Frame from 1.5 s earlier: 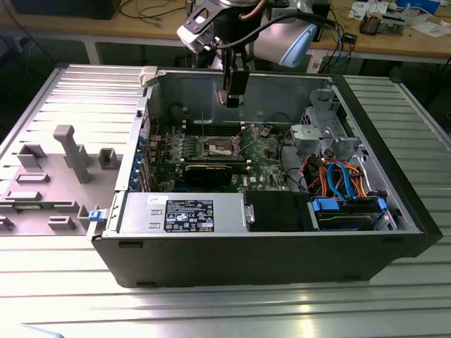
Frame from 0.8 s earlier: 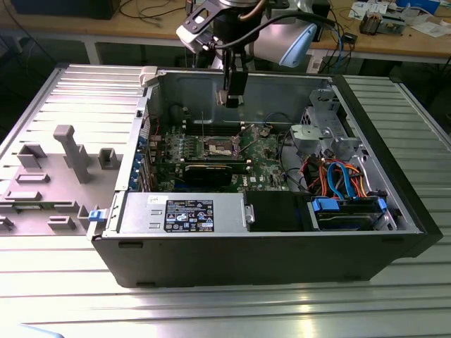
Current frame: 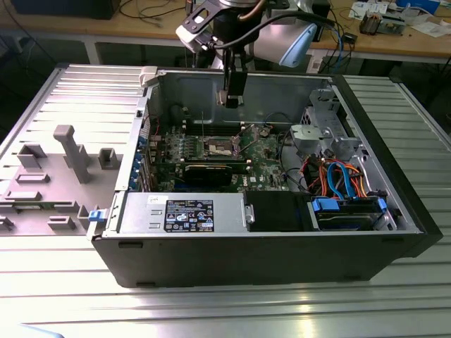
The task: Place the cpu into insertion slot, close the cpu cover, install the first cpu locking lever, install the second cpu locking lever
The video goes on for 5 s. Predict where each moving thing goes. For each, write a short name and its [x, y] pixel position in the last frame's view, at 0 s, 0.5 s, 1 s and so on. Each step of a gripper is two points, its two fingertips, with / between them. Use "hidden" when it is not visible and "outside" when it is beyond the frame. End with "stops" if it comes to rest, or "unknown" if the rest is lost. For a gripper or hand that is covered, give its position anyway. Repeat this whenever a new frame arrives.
silver CPU chip: [230, 99] [230, 99] [230, 100] [230, 100] [230, 102] [230, 103] [230, 104] [230, 104] [230, 105] [230, 106] [230, 108]
gripper: [230, 114]/[228, 99] [230, 114]/[228, 99] [230, 114]/[229, 100] [230, 115]/[229, 100] [230, 116]/[229, 102] [230, 119]/[228, 104] [230, 119]/[228, 105] [230, 119]/[228, 105] [230, 119]/[228, 105] [230, 120]/[228, 105] [229, 123]/[227, 108]

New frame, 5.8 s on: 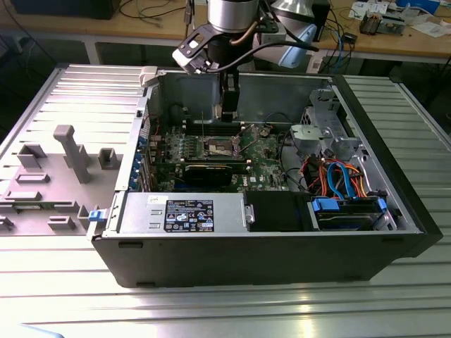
silver CPU chip: [226, 113] [225, 114] [225, 116] [224, 118] [224, 120] [223, 121] [223, 123] [222, 125] [222, 127] [221, 129] [221, 131]
gripper: [226, 127]/[224, 112] [225, 129]/[223, 114] [224, 130]/[223, 116] [224, 131]/[222, 117] [224, 131]/[222, 117] [224, 133]/[222, 119] [224, 134]/[222, 121] [223, 137]/[222, 123] [223, 139]/[221, 125] [222, 141]/[221, 128] [221, 143]/[220, 130]

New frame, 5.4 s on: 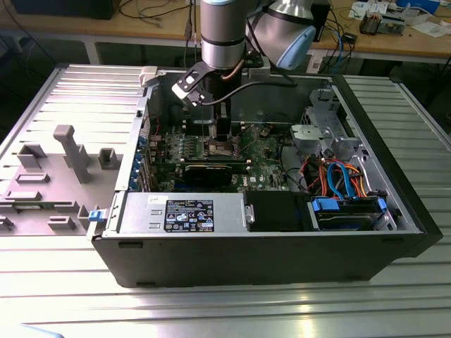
silver CPU chip: [221, 132] [221, 133] [221, 133] [221, 134] [221, 136] [220, 138] [220, 141] [220, 143] stops
gripper: [221, 144]/[219, 131] [221, 145]/[219, 131] [221, 145]/[219, 132] [221, 146]/[219, 132] [221, 147]/[219, 133] [220, 150]/[219, 136] [220, 151]/[219, 138] [220, 153]/[219, 139] stops

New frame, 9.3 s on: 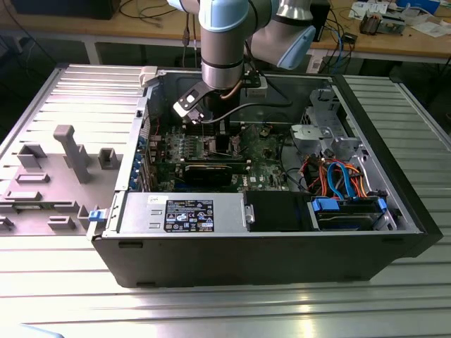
gripper: [221, 158]/[220, 143] [221, 158]/[220, 142] [221, 158]/[220, 142] [221, 158]/[220, 142] [221, 157]/[220, 140] [221, 155]/[220, 137] [221, 153]/[220, 136] [221, 150]/[220, 140] [220, 146]/[220, 144] stops

